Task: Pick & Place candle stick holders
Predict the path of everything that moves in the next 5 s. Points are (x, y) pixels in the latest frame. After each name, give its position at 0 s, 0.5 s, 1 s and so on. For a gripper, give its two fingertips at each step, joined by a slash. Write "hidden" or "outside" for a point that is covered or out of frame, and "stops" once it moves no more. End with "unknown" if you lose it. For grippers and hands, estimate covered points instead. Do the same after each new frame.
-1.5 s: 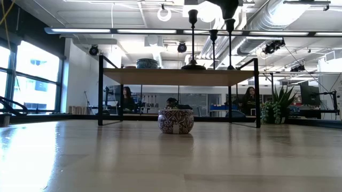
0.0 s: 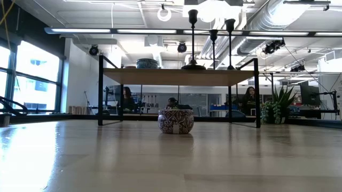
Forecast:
robot's left gripper: outside outside outside outside outside outside outside outside outside (133, 15)/outside (143, 11)/outside
robot's right gripper: outside outside outside outside outside outside outside outside/(205, 4) outside outside outside

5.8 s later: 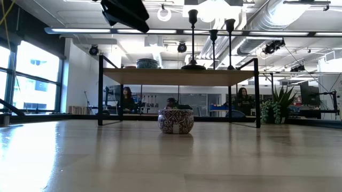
robot's left gripper: (150, 24)/(149, 14) (146, 30)/(146, 19) (149, 23)/outside (143, 33)/(147, 4) (185, 34)/(191, 12) (183, 74)/(188, 64) (178, 81)/(181, 73) (178, 97)/(175, 97) (179, 100)/(174, 103) (178, 103)/(173, 107) (174, 108)/(168, 112)

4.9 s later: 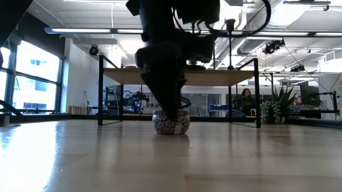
brown patterned ceramic pot: (171, 122) (171, 122) (167, 114) (163, 105) (142, 48) (136, 9) (136, 2) (128, 27) (123, 47) (125, 54) (127, 60)
robot's left gripper: (177, 106)/(172, 109) (173, 120)/(167, 126) (171, 120)/(169, 126) (165, 116)/(161, 123) (152, 58)/(141, 64) (142, 21)/(133, 20) outside (126, 28)/(130, 27) (124, 52)/(127, 50) (128, 57)/(132, 56) (129, 58)/(133, 57)

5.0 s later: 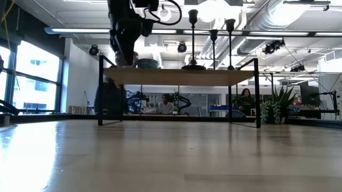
robot's left gripper: (129, 58)/(133, 57) (125, 65)/(128, 63) (125, 63)/(128, 62) (128, 52)/(132, 49) (132, 14)/(133, 0) outside outside outside outside outside outside

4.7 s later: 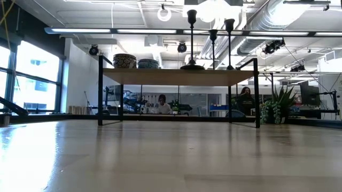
robot's left gripper: outside outside outside outside (64, 10)/(64, 10) (63, 18)/(63, 18) (58, 14)/(58, 14) (56, 13)/(56, 13) (52, 8)/(52, 8) stops
robot's right gripper: outside outside outside outside (311, 10)/(311, 10) (316, 31)/(316, 31) (306, 56)/(306, 56) (281, 47)/(281, 47) (270, 39)/(270, 39) (271, 35)/(271, 35) (271, 42)/(271, 42)

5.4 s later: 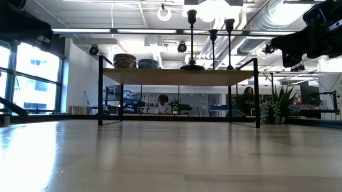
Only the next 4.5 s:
robot's left gripper: (57, 16)/(56, 16) (51, 21)/(51, 21) (31, 6)/(31, 5) (40, 9)/(40, 9) (71, 21)/(71, 21) (93, 40)/(93, 40) (94, 43)/(94, 43) stops

